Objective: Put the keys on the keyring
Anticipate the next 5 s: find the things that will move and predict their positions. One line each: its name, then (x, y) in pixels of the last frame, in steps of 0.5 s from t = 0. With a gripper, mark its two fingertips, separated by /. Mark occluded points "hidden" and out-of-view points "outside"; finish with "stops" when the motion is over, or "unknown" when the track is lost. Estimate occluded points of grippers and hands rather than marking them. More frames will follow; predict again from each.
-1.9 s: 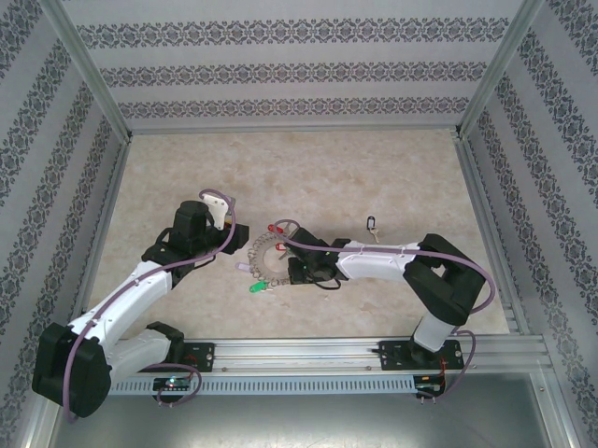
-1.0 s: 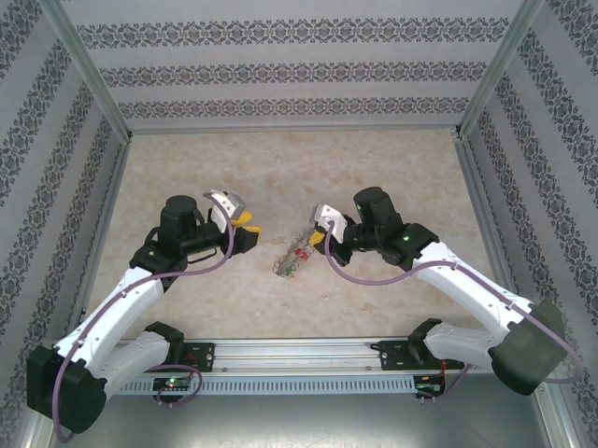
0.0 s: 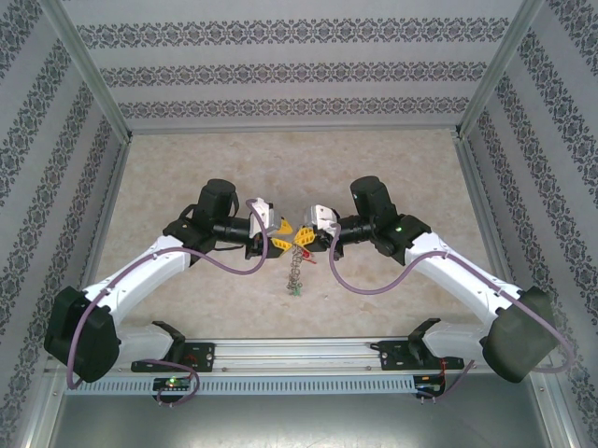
metal disc keyring with tagged keys: (296, 260) (293, 260) (293, 260) (292, 260) (291, 260) (285, 282) (264, 305) stops
robot's left gripper: (293, 234)/(293, 248) (291, 238)/(291, 249) (292, 240)/(292, 248) (291, 246)/(291, 247) (289, 244)/(289, 244) (289, 250)/(289, 251) (276, 240)/(276, 240) (231, 241)/(242, 243) (226, 273)/(240, 271) (206, 268)/(221, 265) (202, 265)/(218, 261)
robot's right gripper: (295, 242)/(295, 242) (294, 243)/(294, 242) (294, 243)/(294, 243) (293, 244)/(293, 244) (293, 249)/(292, 242) (302, 261)/(303, 253) (288, 278)/(289, 270) (275, 295)/(282, 286) (270, 295)/(284, 282) (268, 300)/(282, 284) (275, 290)/(283, 283)

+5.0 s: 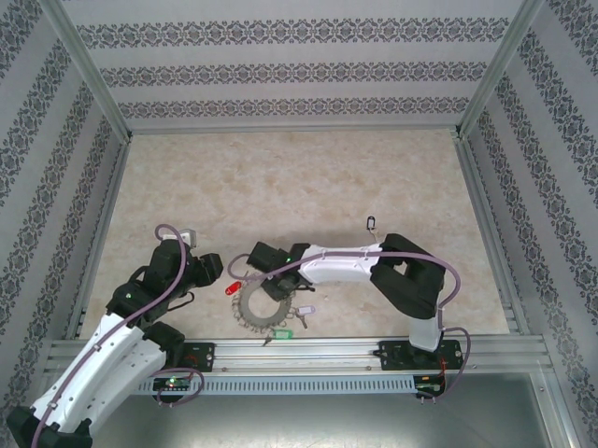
metal disc keyring with tagged keys: (263, 303) (278, 281) (278, 281) (278, 280) (276, 282) (271, 287) (277, 266) (285, 214) (286, 199) (285, 194) (283, 189)
robot's left gripper: (202, 265)/(218, 261) (214, 264)/(236, 260) (244, 274)/(262, 270) (242, 278)/(260, 274) (246, 283)/(260, 279) (246, 282)/(257, 279) (229, 244)/(249, 241) (253, 199)/(269, 196) (265, 202)/(276, 199) (270, 195)/(272, 194) (269, 187)/(271, 188)
robot's right gripper: (276, 290)/(284, 282) (291, 270)/(299, 264) (288, 259)/(297, 256) (295, 268)/(308, 269) (286, 268)/(295, 269) (279, 273)/(282, 274) (287, 250)/(288, 250) (301, 198)/(302, 198) (301, 184)/(302, 184) (301, 180)/(302, 180) (309, 186)/(314, 183)

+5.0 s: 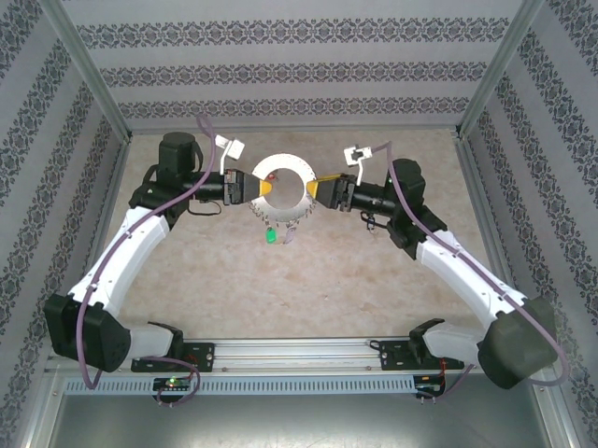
metal disc keyring with tagged keys: (283, 189) (279, 198) (277, 195) (276, 194) (275, 192) (274, 192) (272, 193) (294, 211) (315, 228) (312, 238) (302, 246)
robot's left gripper: (269, 187)/(270, 188) (265, 194)/(266, 196) (261, 191)/(262, 194) (259, 190)/(261, 192) (259, 190)/(261, 192) (258, 189)/(260, 192) (256, 191)/(258, 192) (260, 203)/(263, 201) (253, 222)/(263, 216) (254, 214)/(262, 220) (267, 217)/(271, 228)
robot's right gripper: (309, 186)/(314, 183) (331, 210)/(338, 201) (301, 247)/(304, 240) (293, 238)/(295, 232) (287, 229)/(291, 222) (287, 225)/(290, 220) (291, 220)/(291, 220) (301, 224)/(301, 223) (312, 217)/(312, 217) (315, 230)/(315, 230) (304, 235)/(304, 235)

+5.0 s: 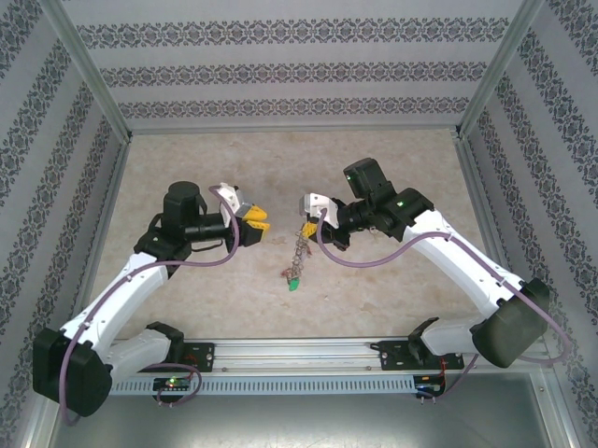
metal disc keyring with tagged keys: (302, 246) (298, 248) (295, 249) (296, 248) (296, 245) (288, 245) (286, 248) stops
robot's left gripper: (267, 217)/(271, 227) (284, 221)/(285, 233) (291, 228)/(291, 239) (293, 230)/(294, 236) (293, 231)/(293, 232) (285, 230)/(285, 231) (286, 233)/(286, 234) stops
robot's right gripper: (304, 235)/(304, 235) (301, 235)/(301, 235) (300, 235)/(300, 235) (298, 233)/(298, 233) (297, 232)/(297, 231) (322, 211)/(329, 202) (370, 217)/(380, 220) (364, 223)/(373, 227) (367, 228)/(376, 231) (365, 219)/(377, 223) (364, 225)/(377, 231)

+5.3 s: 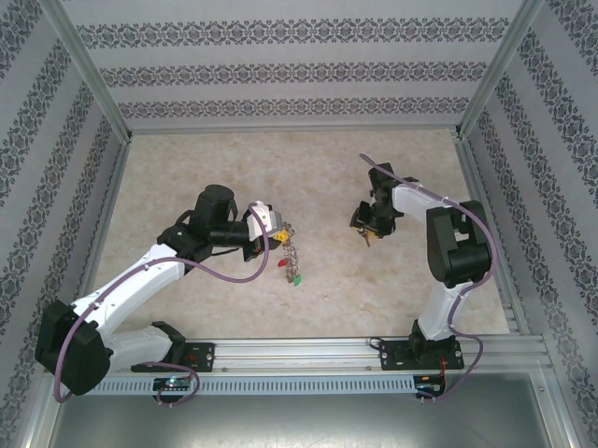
key with black tag: (364, 234) (347, 233) stops
robot's right gripper: (356, 228)/(368, 234) (317, 229)/(329, 234) (344, 222)/(353, 225) (337, 230)/(345, 234) (339, 233)/(344, 235) (341, 234)/(345, 236) (342, 234)/(345, 235) (342, 235)/(344, 236) (343, 237)/(343, 237) (342, 234)/(346, 235) (338, 233)/(346, 235)

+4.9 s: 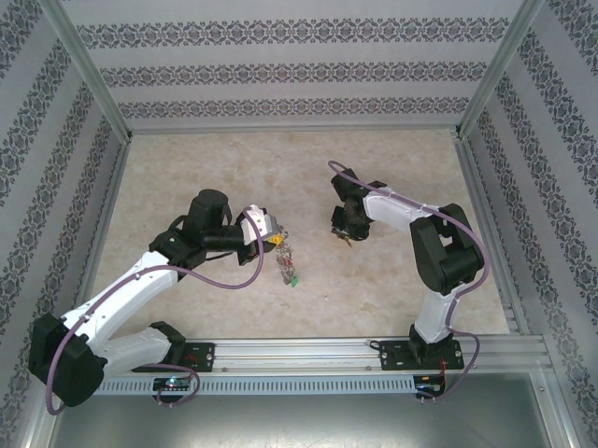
key with black tag: (344, 236) (343, 237) (342, 237) (341, 237) (341, 237) hidden hidden (298, 244) (292, 240) (289, 237) (291, 235)
robot's right gripper: (339, 233)/(346, 236) (338, 235)/(342, 237) (339, 236)/(342, 237) (338, 236)/(342, 238) (341, 236)/(342, 236) (337, 210)/(337, 210) (315, 224)/(315, 224) (294, 243)/(294, 243) (287, 237)/(287, 237) (289, 231)/(289, 231) (292, 228)/(292, 228)

